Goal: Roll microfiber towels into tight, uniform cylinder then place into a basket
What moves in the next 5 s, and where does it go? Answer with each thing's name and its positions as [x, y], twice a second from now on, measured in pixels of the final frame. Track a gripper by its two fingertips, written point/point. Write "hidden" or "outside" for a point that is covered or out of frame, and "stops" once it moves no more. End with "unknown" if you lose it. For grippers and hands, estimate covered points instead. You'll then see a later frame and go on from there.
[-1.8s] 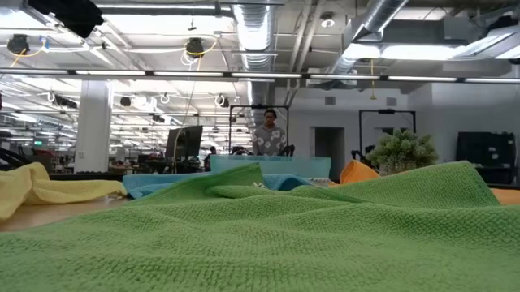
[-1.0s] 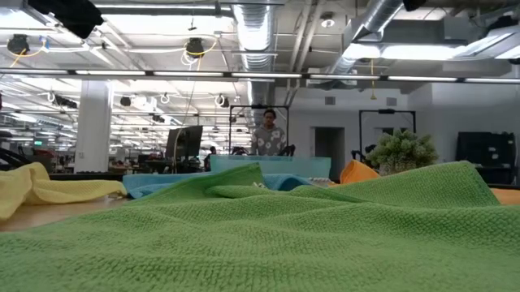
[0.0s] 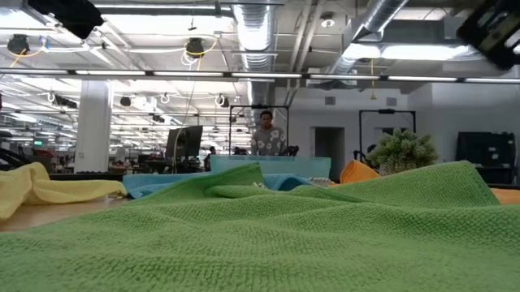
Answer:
green microfiber towel: [272, 227] [274, 222] [275, 216] [277, 210] [282, 201] [284, 197] [284, 197] [284, 197] [284, 197] [283, 200] [269, 214]
robot's left gripper: [102, 24]/[102, 24] [102, 24]/[102, 24] [100, 27]/[100, 27] [100, 26]/[100, 26] [104, 42]/[99, 37] [136, 3]/outside [176, 36]/[164, 26] [175, 75]/[143, 65] [205, 160]/[178, 160] [197, 213]/[170, 220] [125, 239]/[63, 240]
robot's right gripper: [497, 10]/[488, 20] [412, 140]/[408, 144] [360, 209]/[359, 209] [305, 197]/[306, 197] [297, 165]/[298, 166] [333, 104]/[333, 106] [405, 75]/[402, 77] [407, 123]/[405, 124] [423, 167]/[420, 167] [404, 172]/[403, 172] [433, 175]/[432, 176]

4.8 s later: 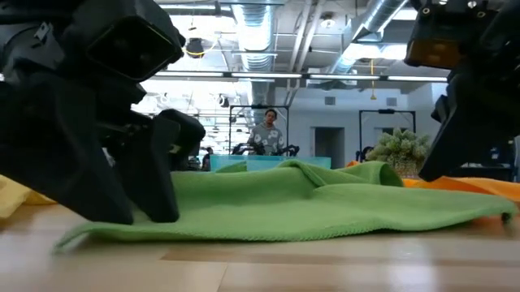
green microfiber towel: [275, 204] [260, 229] stops
robot's left gripper: [170, 226]/[130, 231] [17, 241]/outside [134, 68]/[95, 53] [187, 105]/[176, 107] [217, 118]/[215, 118] [218, 126]/[216, 125] [220, 144]/[219, 144] [225, 166]/[227, 168] [227, 168]/[228, 168] [226, 169]/[226, 169] [222, 154]/[222, 154]
robot's right gripper: [420, 175]/[419, 175] [458, 164]/[456, 165] [427, 138]/[424, 139] [412, 84]/[410, 86] [382, 108]/[382, 109] [366, 96]/[362, 102] [362, 111]/[354, 119] [362, 111]/[355, 117] [362, 111]/[355, 117] [363, 113]/[356, 118] [369, 86]/[362, 93]

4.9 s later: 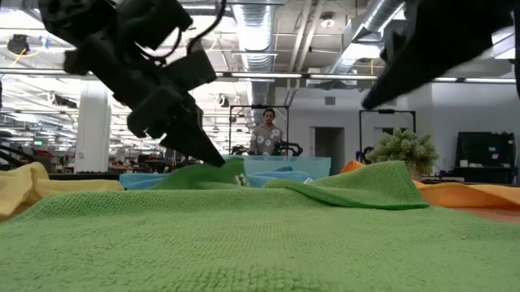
green microfiber towel: [260, 227] [257, 221] [255, 218] [251, 213] [246, 207] [244, 204] [244, 204] [241, 203] [236, 200] [233, 197] [229, 188]
robot's left gripper: [223, 160]/[223, 160] [218, 105]/[218, 105] [216, 81]/[216, 81] [216, 68]/[216, 68] [207, 41]/[207, 41] [206, 42]/[206, 42] [206, 42]/[206, 42] [200, 28]/[200, 28] stops
robot's right gripper: [367, 99]/[361, 104] [410, 60]/[402, 67] [411, 82]/[407, 87] [398, 105]/[392, 108] [350, 160]/[346, 157] [328, 160]/[328, 159] [317, 162]/[318, 160] [330, 199]/[330, 192] [356, 199]/[355, 194] [361, 182]/[361, 181] [357, 118]/[357, 118]

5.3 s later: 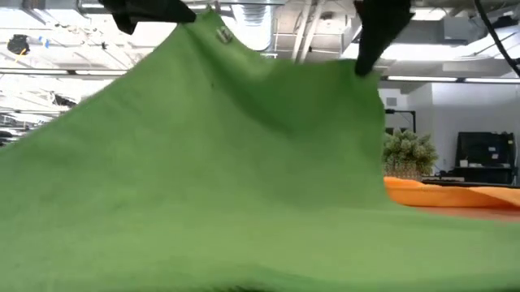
green microfiber towel: [225, 178] [206, 126] [223, 131] [218, 134] [214, 138] [217, 146] [225, 155] [219, 147] [213, 148] [203, 144] [171, 107]
robot's left gripper: [195, 16]/[195, 16] outside [181, 8]/[181, 8] [196, 28]/[196, 28] [187, 46]/[187, 46] [187, 62]/[187, 62] [205, 74]/[205, 74] [215, 42]/[215, 42] [217, 31]/[217, 31] [221, 39]/[221, 39] outside
robot's right gripper: [356, 72]/[356, 72] [331, 28]/[331, 28] [328, 48]/[328, 48] [317, 71]/[317, 71] [303, 74]/[303, 74] [302, 81]/[302, 81] [279, 66]/[279, 66] [278, 73]/[279, 73] [274, 71]/[274, 72] [274, 46]/[274, 47] [317, 3]/[317, 3]

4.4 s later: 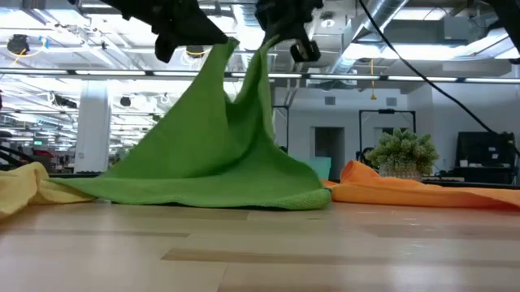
green microfiber towel: [212, 153] [180, 117] [148, 80] [147, 68] [157, 62] [157, 45] [108, 73] [40, 54] [218, 122] [297, 163] [275, 180]
robot's left gripper: [226, 40]/[226, 40] outside outside outside outside outside outside outside [233, 54]/[233, 54] [259, 96]/[259, 96] [259, 100]/[260, 100]
robot's right gripper: [262, 44]/[262, 44] [310, 31]/[310, 31] outside outside outside outside outside outside [439, 5]/[439, 6] [439, 78]/[439, 78] [435, 118]/[436, 115]

